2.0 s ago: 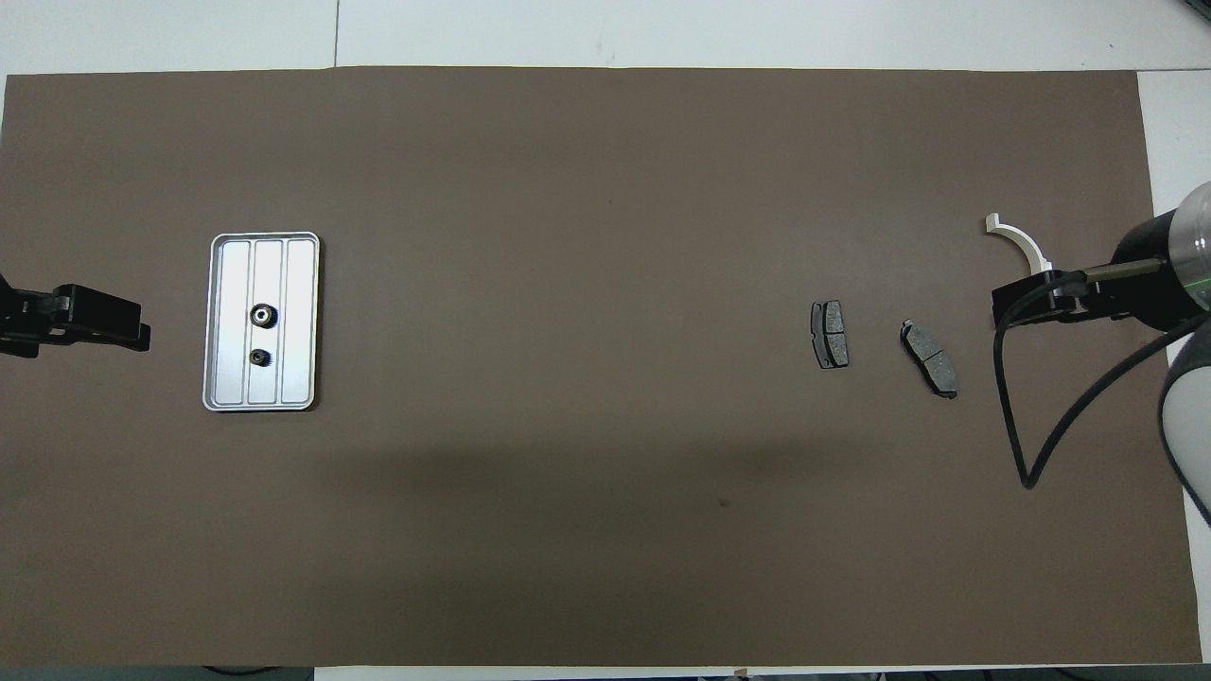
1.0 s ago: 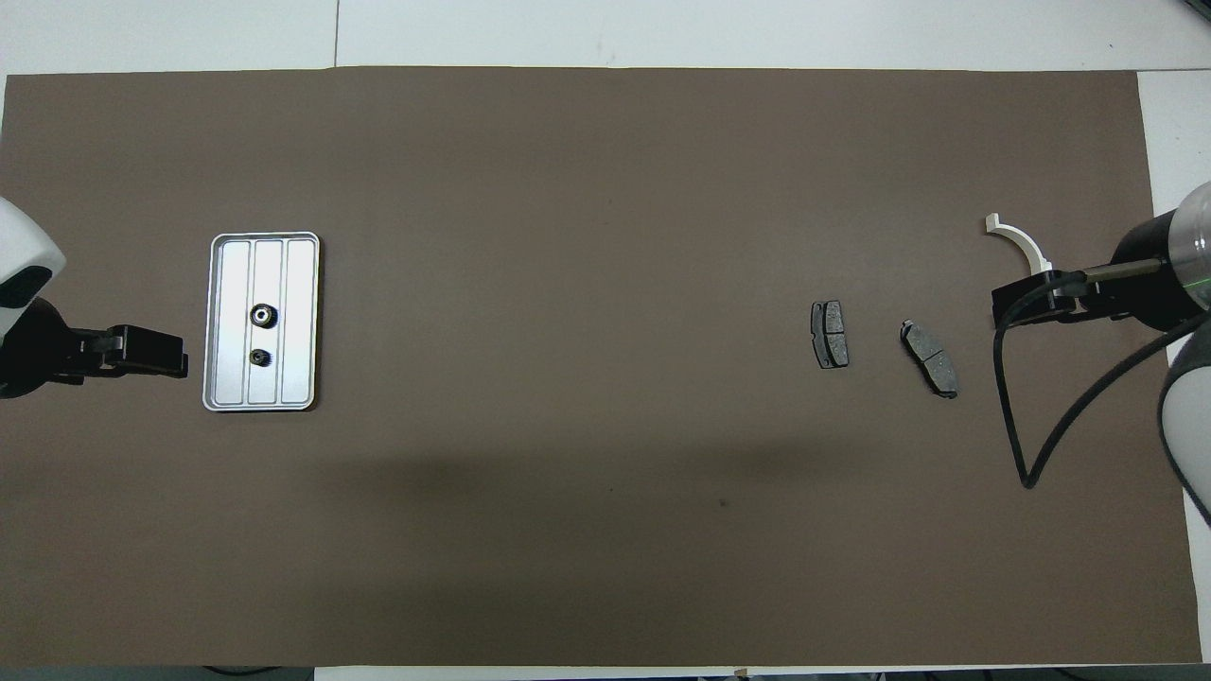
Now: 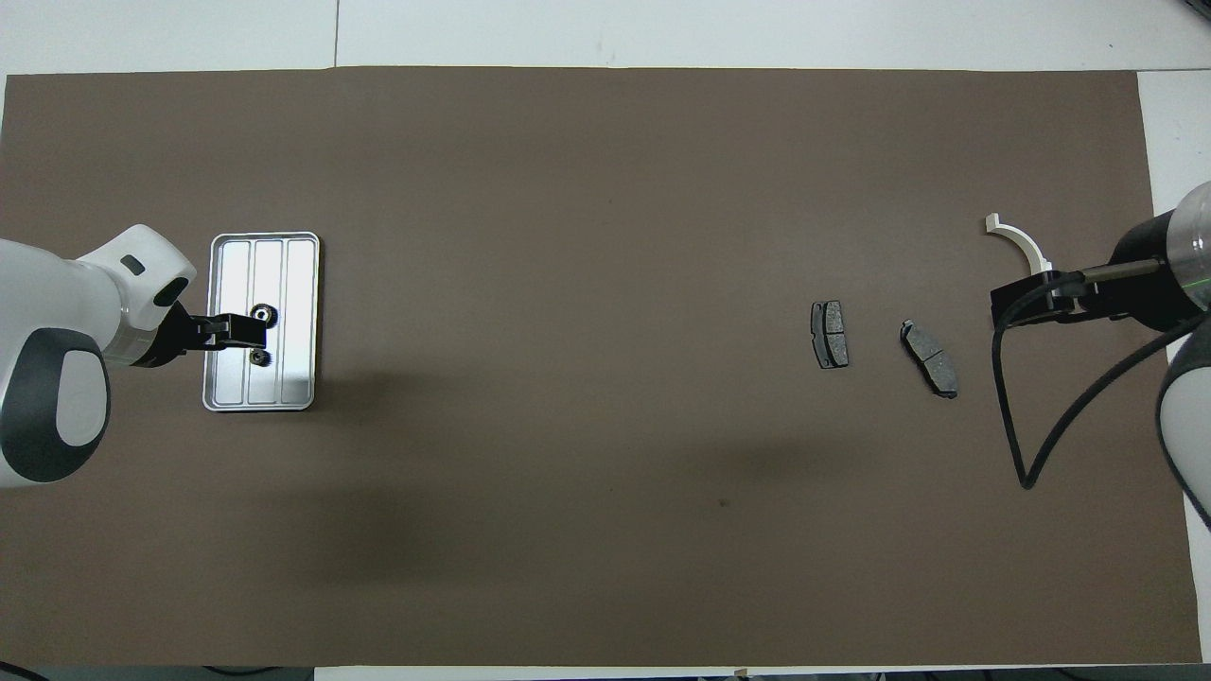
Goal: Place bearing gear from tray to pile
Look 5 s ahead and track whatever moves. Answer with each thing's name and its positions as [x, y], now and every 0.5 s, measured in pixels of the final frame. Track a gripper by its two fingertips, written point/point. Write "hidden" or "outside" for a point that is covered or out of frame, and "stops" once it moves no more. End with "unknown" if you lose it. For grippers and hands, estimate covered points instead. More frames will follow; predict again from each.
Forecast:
small black bearing gear: [259, 356] [259, 356] [259, 356] [259, 356] [259, 356] [259, 356] [259, 356] [259, 356] [253, 347] [297, 298] [444, 254]
robot's left gripper: [259, 334]/[186, 339] [270, 328]/[203, 328] [277, 331]/[212, 328] [266, 335]/[202, 330] [281, 344]/[219, 338] [278, 348]/[214, 342] [279, 354]/[216, 348] [270, 354]/[234, 350] [259, 349]/[243, 347] [254, 289]/[237, 290] [425, 252]/[407, 255]
robot's right gripper: [1110, 307]/[1002, 316] [1111, 307]/[1003, 316] [1111, 307]/[1004, 316] [1111, 307]/[1004, 316] [1111, 307]/[1004, 316] [1112, 307]/[1004, 316] [1112, 307]/[1004, 316] [1105, 302]/[998, 311] [1096, 283]/[992, 303] [1087, 288]/[986, 307] [1081, 292]/[980, 312]

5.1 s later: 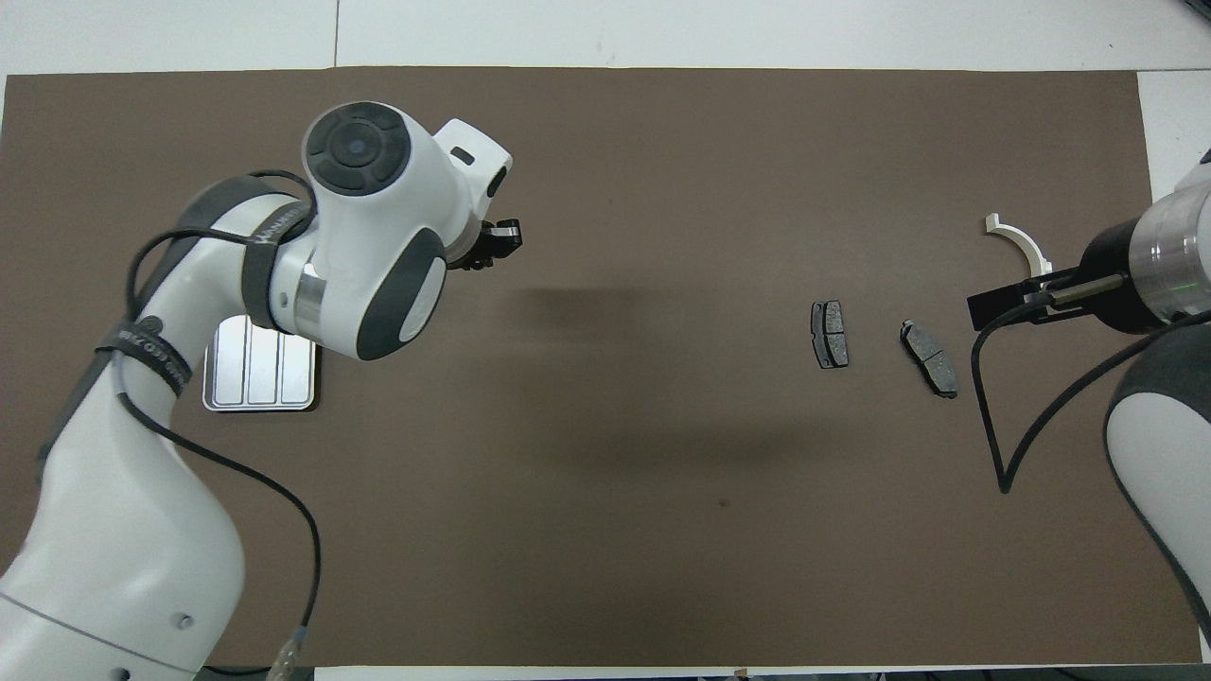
small black bearing gear: [505, 246] hidden hidden hidden hidden [520, 282] [520, 282] [520, 282] [520, 282] hidden hidden
robot's left gripper: [477, 255]/[459, 258] [516, 259]/[500, 263] [519, 274]/[503, 277] [531, 277]/[498, 283] [468, 227]/[403, 239] [276, 210]/[205, 213] [240, 231]/[170, 229] [260, 274]/[195, 271] [284, 296]/[222, 292] [279, 306]/[216, 302] [273, 308]/[208, 304]
robot's right gripper: [1080, 293]/[979, 313] [1051, 307]/[957, 323] [1000, 312]/[910, 317] [969, 316]/[884, 310] [907, 320]/[830, 306] [834, 327]/[759, 309] [743, 349]/[673, 328] [681, 348]/[614, 322] [606, 343]/[544, 317] [582, 321]/[521, 295] [561, 310]/[502, 287]

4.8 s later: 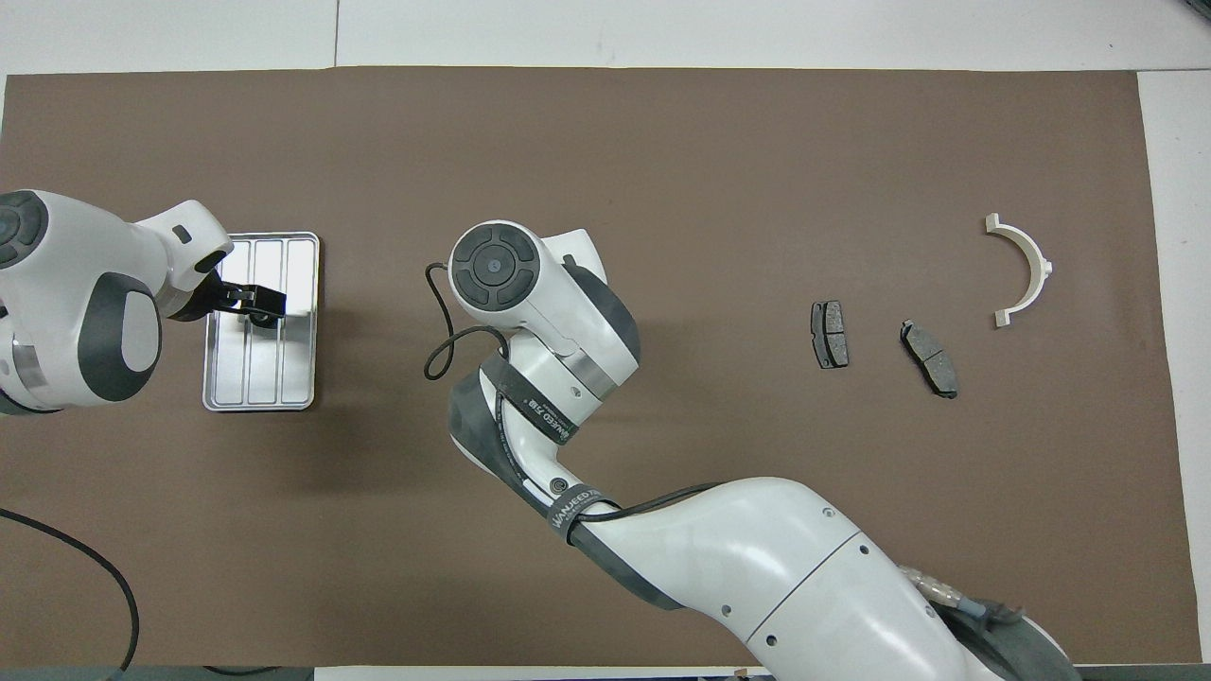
large black bearing gear: [263, 314] [263, 314] [263, 314] [263, 314] [263, 314] [263, 314] [260, 310] [245, 289] [243, 269] [331, 260] [509, 248]
robot's left gripper: [272, 307]/[207, 303] [273, 308]/[208, 304] [274, 308]/[209, 303] [277, 307]/[212, 303] [279, 307]/[215, 303] [280, 308]/[220, 304] [270, 305]/[247, 303] [251, 276]/[226, 275] [244, 261]/[219, 260] [361, 252]/[336, 256] [497, 253]/[473, 260]
robot's right gripper: [563, 315]/[503, 290] [563, 308]/[505, 287] [562, 305]/[505, 284] [571, 290]/[515, 264] [555, 300]/[501, 270] [546, 296]/[505, 274] [529, 288]/[514, 279] [532, 285]/[518, 276] [582, 259]/[566, 252] [686, 219]/[665, 216] [830, 184]/[809, 188]

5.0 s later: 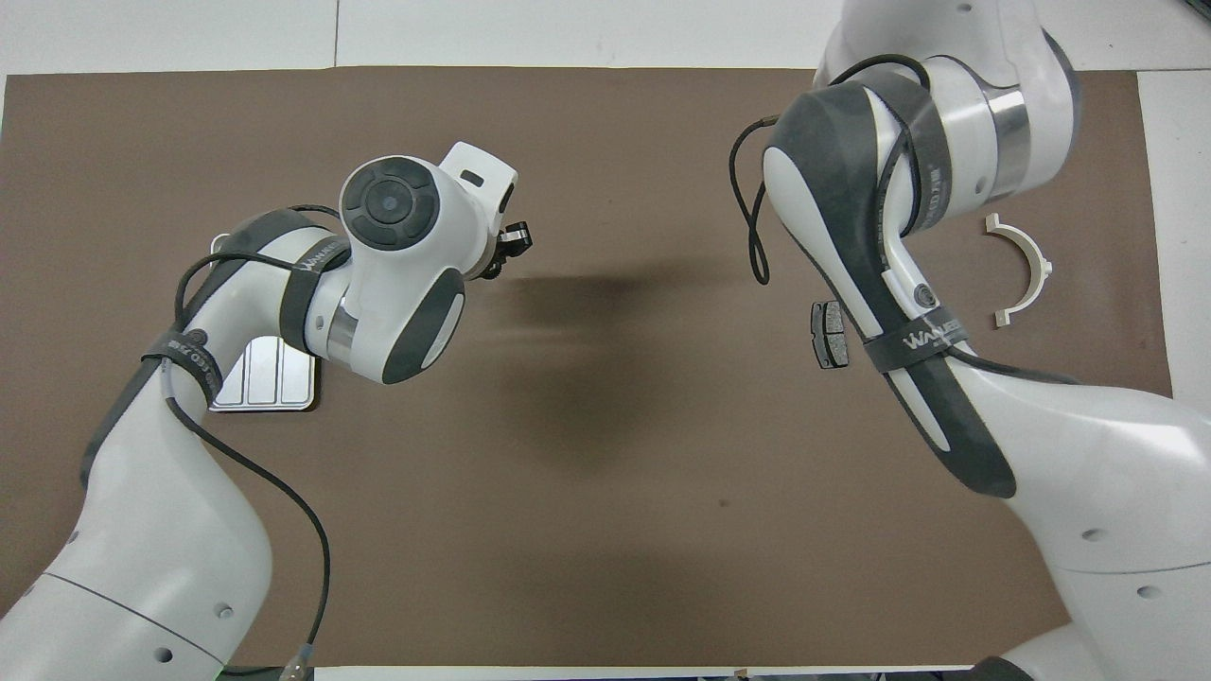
small black bearing gear: hidden hidden hidden hidden hidden [913, 265] [920, 274] [928, 284] stops
large black bearing gear: [511, 248] hidden hidden hidden hidden [541, 305] stops
robot's left gripper: [498, 253]/[474, 261] [543, 274]/[520, 281] [547, 290]/[524, 297] [547, 288]/[517, 297] [458, 187]/[392, 212] [242, 214]/[160, 225] [100, 247]/[6, 257] [36, 340]/outside [77, 309]/outside [95, 305]/outside [106, 301]/[2, 306]
robot's right gripper: [831, 184]/[810, 188] [877, 194]/[858, 200] [905, 217]/[888, 223] [909, 244]/[892, 250] [916, 253]/[899, 259] [917, 263]/[901, 269] [925, 273]/[909, 279] [942, 280]/[926, 286] stops

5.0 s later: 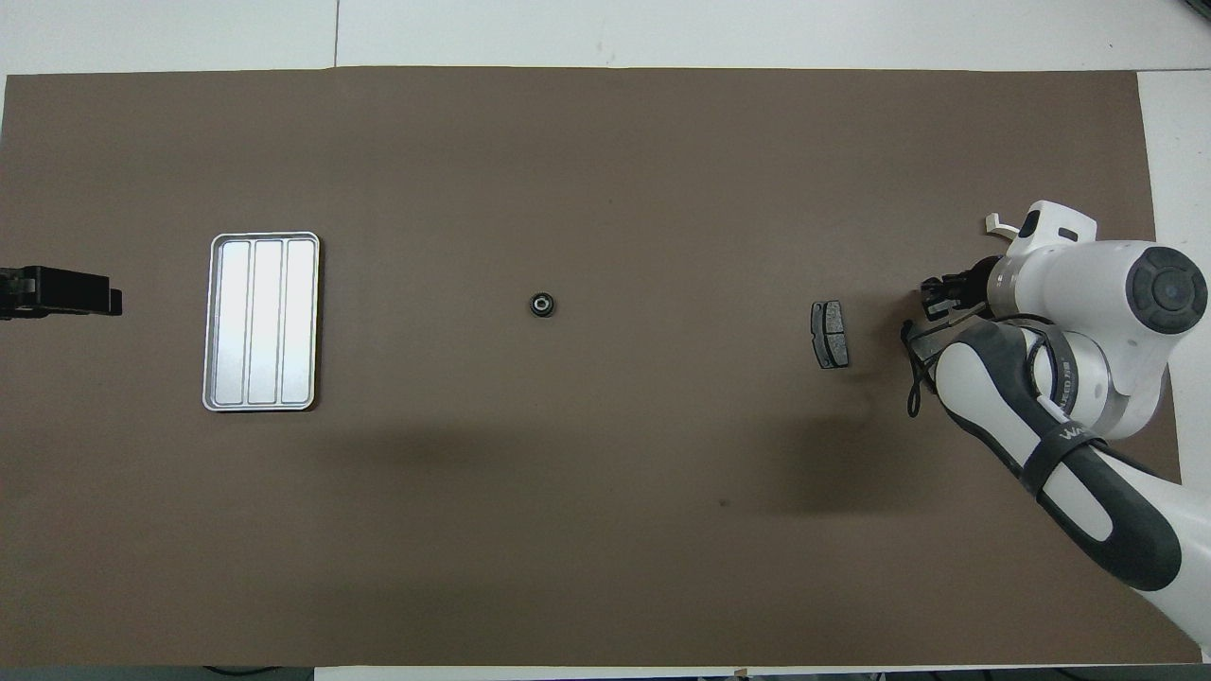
robot's left gripper: [106, 301]/[2, 306] [126, 317]/[23, 319] [119, 319]/[17, 323] [105, 319]/outside [102, 328]/outside stops
robot's right gripper: [944, 282]/[926, 291] [943, 252]/[886, 281] [925, 242]/[859, 270] [871, 282]/[791, 299] [760, 344]/[676, 340] [675, 369]/[597, 358] [641, 356]/[568, 343] [605, 354]/[537, 341] [593, 338]/[528, 325] [581, 323]/[517, 309] [579, 323]/[519, 308]

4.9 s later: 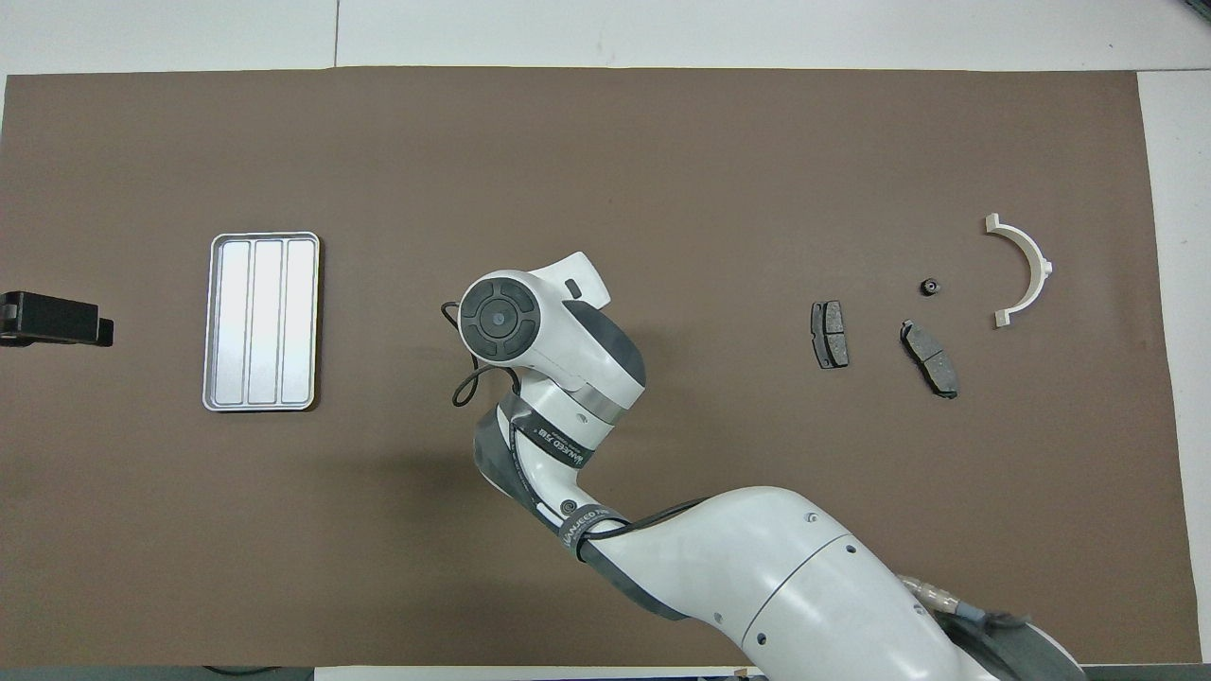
robot's right gripper: [580, 323]/[519, 309] [576, 320]/[521, 307] [562, 309]/[535, 302] [559, 307]/[537, 301] [610, 268]/[586, 264] [712, 221]/[685, 225] [833, 201]/[805, 211] [884, 221]/[859, 232] [883, 242]/[860, 252] [873, 249]/[850, 259] [866, 247]/[844, 257]

